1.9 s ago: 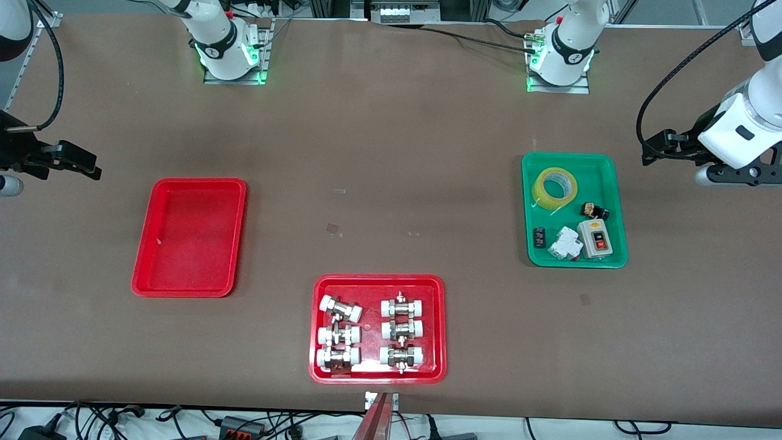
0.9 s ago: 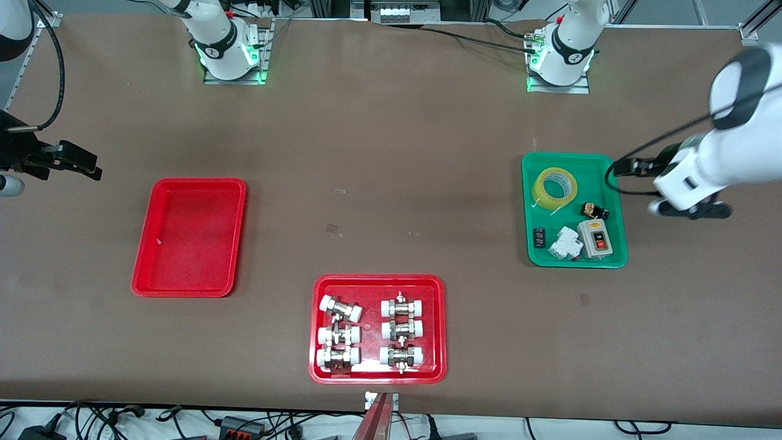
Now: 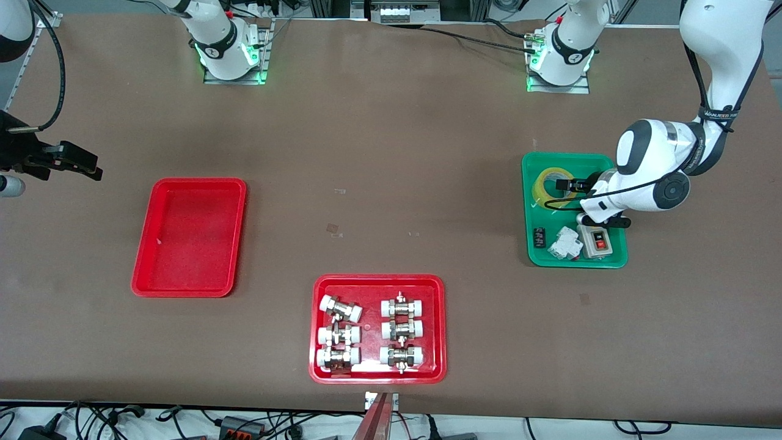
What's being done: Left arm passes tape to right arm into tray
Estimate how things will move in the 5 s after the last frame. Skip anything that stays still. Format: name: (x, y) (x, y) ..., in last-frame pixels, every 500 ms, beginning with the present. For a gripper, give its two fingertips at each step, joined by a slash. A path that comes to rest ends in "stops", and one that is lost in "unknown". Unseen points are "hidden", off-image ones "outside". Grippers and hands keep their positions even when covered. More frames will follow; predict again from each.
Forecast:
yellow tape roll: (555, 188) (555, 188) (555, 188) (555, 188) (555, 189) (560, 186) (533, 176) (488, 170) (410, 193) (369, 212) (361, 216)
robot's left gripper: (558, 185)/(588, 187) (558, 188)/(587, 190) (560, 189)/(584, 190) (565, 189)/(582, 189) (567, 189)/(576, 189) (576, 186)/(582, 186) (560, 175)/(568, 177) (509, 170)/(517, 174) (423, 191)/(431, 194) (385, 214)/(392, 217) (378, 216)/(385, 220)
robot's right gripper: (49, 176)/(98, 176) (49, 176)/(98, 176) (49, 175)/(98, 176) (49, 175)/(98, 176) (49, 175)/(98, 176) (49, 175)/(98, 176) (60, 176)/(108, 175) (136, 190)/(176, 184) (221, 199)/(247, 186) (277, 224)/(298, 202) (313, 236)/(337, 214)

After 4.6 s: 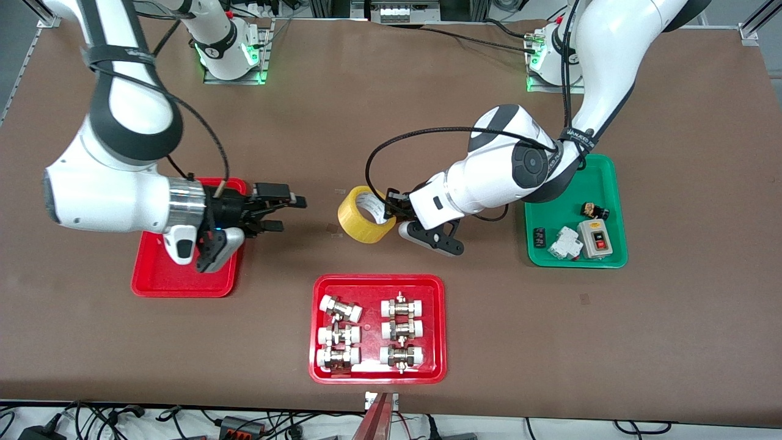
yellow tape roll: (365, 214) (361, 217) (359, 218) (359, 218) (359, 218) (358, 219) (357, 220) (332, 235) (235, 246) (202, 241) (185, 233)
robot's left gripper: (385, 215)/(392, 218) (377, 217)/(385, 220) (378, 218)/(385, 222) (378, 219)/(385, 222) (378, 219)/(385, 222) (377, 219)/(386, 223) (381, 225)/(412, 238) (441, 213)/(476, 226) (532, 175)/(565, 196) (598, 161)/(642, 180) (638, 170)/(690, 184)
robot's right gripper: (282, 226)/(304, 204) (317, 235)/(341, 213) (327, 231)/(351, 209) (333, 228)/(357, 205) (339, 225)/(355, 210) (341, 224)/(354, 212) (338, 226)/(352, 214) (326, 233)/(340, 222) (211, 252)/(221, 248) (171, 234)/(176, 233) (166, 232)/(169, 229)

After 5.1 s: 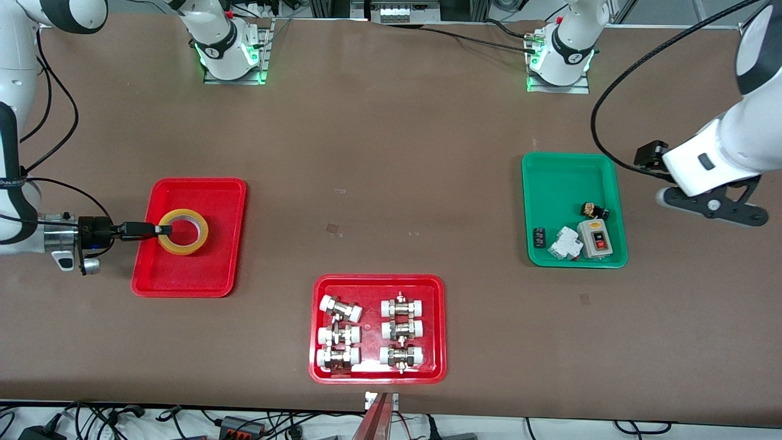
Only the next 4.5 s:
robot's left gripper: (644, 168)/(697, 181) (623, 168)/(676, 163) (656, 175)/(707, 178) (636, 174)/(688, 180) (643, 181)/(694, 189) (653, 154)/(705, 158) stops
robot's right gripper: (169, 232)/(172, 229) (178, 234)/(181, 230) (175, 241)/(185, 235) (165, 250)/(184, 239) (127, 254)/(159, 240) (76, 205)/(119, 201) (32, 200)/(81, 200) (19, 205)/(72, 205) (37, 169)/(87, 170) (46, 159)/(94, 160)

